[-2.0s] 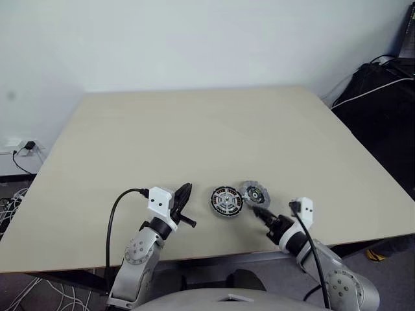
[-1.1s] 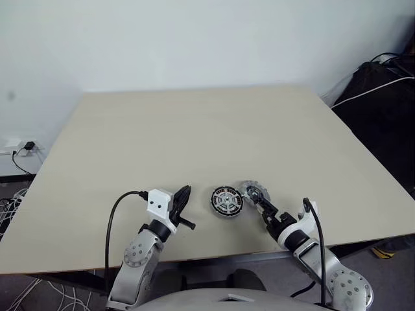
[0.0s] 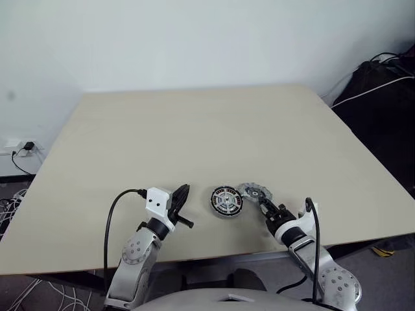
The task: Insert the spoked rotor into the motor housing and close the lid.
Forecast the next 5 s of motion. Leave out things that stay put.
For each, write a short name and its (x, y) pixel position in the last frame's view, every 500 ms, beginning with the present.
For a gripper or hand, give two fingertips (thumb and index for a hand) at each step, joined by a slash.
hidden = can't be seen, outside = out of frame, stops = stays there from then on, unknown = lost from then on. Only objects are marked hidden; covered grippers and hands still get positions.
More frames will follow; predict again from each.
round grey motor lid: (255, 192) (255, 185) (246, 184) (236, 184) (229, 186) (225, 195) (224, 197) (224, 200) (225, 201) stops
right gripper: (259, 197)/(259, 201) (258, 195)/(259, 198) (251, 195)/(252, 196) (243, 196)/(246, 195) (239, 197)/(241, 195) (237, 203)/(239, 200) (236, 207)/(237, 202) (229, 213)/(236, 200) (235, 206)/(245, 192) (219, 203)/(230, 184) (218, 207)/(228, 188)
human hand: outside outside outside outside outside (407, 66)/(406, 70) (363, 101)/(365, 107) (346, 107)/(347, 112) outside outside outside

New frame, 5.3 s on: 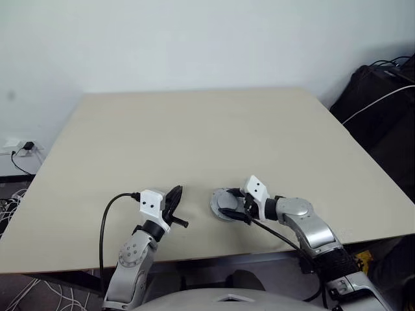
left gripper: (180, 185)/(182, 187) (181, 184)/(183, 185) (181, 183)/(184, 185) (181, 183)/(184, 185) (181, 183)/(184, 185) (182, 183)/(184, 185) (182, 184)/(184, 185) (186, 188)/(188, 189) (201, 192)/(202, 194) (211, 193)/(213, 195) (215, 192)/(216, 194)

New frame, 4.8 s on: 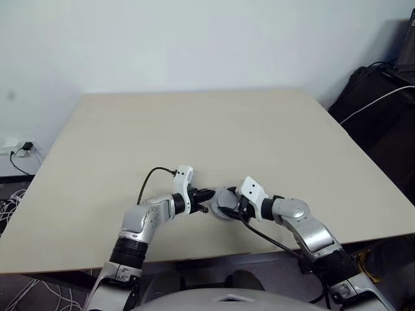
round grey motor housing: (226, 204) (226, 204) (232, 207) (233, 207) (232, 208) (230, 209) (227, 208) (225, 208) (224, 206) (221, 199) (218, 185)
round grey motor lid: (226, 201) (226, 201) (233, 205) (233, 205) (233, 205) (230, 207) (228, 206) (225, 205) (224, 203) (221, 197) (218, 181)
left gripper: (214, 191)/(215, 192) (217, 194)/(218, 196) (222, 196)/(223, 198) (223, 196)/(224, 198) (223, 196)/(224, 197) (222, 195)/(223, 197) (219, 193)/(220, 195) (216, 190)/(218, 192) (190, 181)/(191, 183) (179, 195)/(177, 203) (185, 184)/(184, 197)
right gripper: (217, 207)/(227, 189) (218, 207)/(227, 189) (230, 212)/(244, 192) (241, 207)/(259, 199) (229, 205)/(244, 207) (230, 207)/(235, 216) (231, 208)/(235, 216) (231, 209)/(235, 217) (232, 206)/(236, 215) (231, 198)/(234, 207) (228, 184)/(232, 193)

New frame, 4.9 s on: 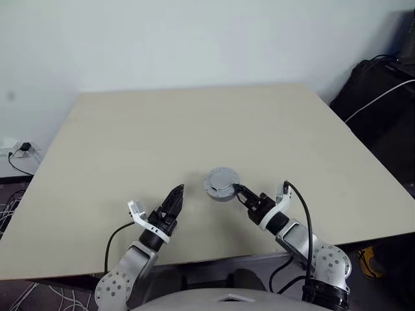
round grey motor housing: (222, 185) (203, 182) (196, 194) (194, 191) (183, 179) (170, 165) (171, 160) (171, 164) stops
round grey motor lid: (222, 182) (203, 178) (196, 190) (194, 187) (183, 176) (170, 162) (171, 158) (171, 162) stops
left gripper: (184, 184)/(182, 197) (190, 186)/(193, 198) (193, 183)/(193, 198) (193, 184)/(192, 196) (182, 172)/(182, 184) (170, 158)/(171, 169) (172, 153)/(172, 163) (168, 161)/(167, 171) (153, 182)/(160, 184) (142, 194)/(165, 190) (139, 188)/(166, 189)
right gripper: (232, 185)/(235, 194) (213, 180)/(217, 189) (206, 190)/(211, 200) (206, 188)/(210, 198) (214, 196)/(225, 197) (226, 206)/(244, 196) (231, 212)/(253, 199) (230, 214)/(251, 202) (229, 214)/(250, 202) (231, 208)/(254, 199) (243, 200)/(269, 195)

